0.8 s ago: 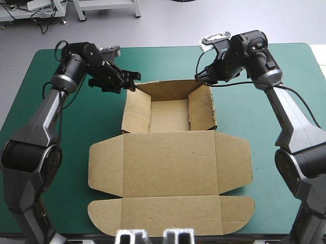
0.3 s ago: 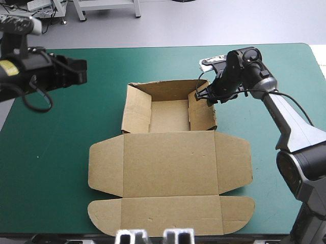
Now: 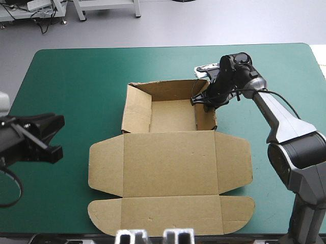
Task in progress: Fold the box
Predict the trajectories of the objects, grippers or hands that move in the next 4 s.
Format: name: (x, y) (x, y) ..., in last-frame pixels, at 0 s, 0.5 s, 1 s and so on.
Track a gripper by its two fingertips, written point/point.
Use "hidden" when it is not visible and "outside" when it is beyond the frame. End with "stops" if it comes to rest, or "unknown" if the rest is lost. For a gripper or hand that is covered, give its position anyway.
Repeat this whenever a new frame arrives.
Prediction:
brown cardboard box: (171, 162) (207, 156) (245, 147) (274, 141) stops
left gripper: (64, 122)/(63, 117) (64, 147)/(62, 142) (63, 148)/(62, 143) (60, 146)/(58, 141) (48, 140)/(46, 136) (46, 140)/(44, 136) (64, 157)/(63, 154) (72, 171)/(71, 168) (79, 185)/(77, 182)
right gripper: (206, 111)/(209, 110) (231, 100)/(234, 99) (283, 104)/(285, 103) (323, 106)/(325, 106) (318, 103)/(325, 103) (312, 100)/(320, 102) (292, 146)/(297, 144) (290, 165)/(293, 163) (290, 181)/(293, 179)

